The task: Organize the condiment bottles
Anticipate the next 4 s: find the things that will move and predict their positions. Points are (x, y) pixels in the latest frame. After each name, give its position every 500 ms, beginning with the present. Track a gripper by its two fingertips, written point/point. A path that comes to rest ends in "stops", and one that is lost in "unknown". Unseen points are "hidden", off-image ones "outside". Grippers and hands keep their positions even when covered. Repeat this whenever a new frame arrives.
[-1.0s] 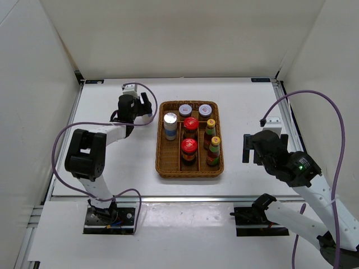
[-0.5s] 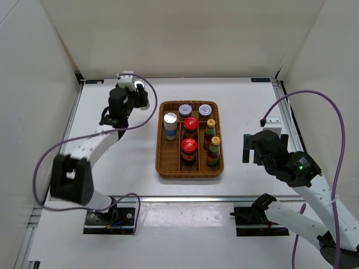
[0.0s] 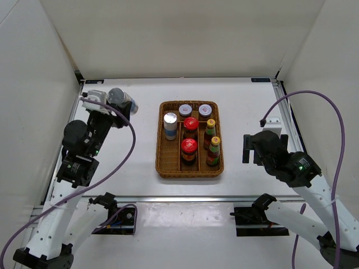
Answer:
silver-capped shaker with blue label: (123, 101) (138, 140) (153, 144) (164, 147) stops
robot's left gripper: (114, 97)/(130, 101) (131, 135)/(143, 140) (153, 137)/(163, 142) (160, 141)/(170, 146) (161, 141)/(171, 146) (147, 111)/(166, 119) (99, 125)/(122, 126) (99, 135)/(120, 134) (98, 134)/(120, 133)

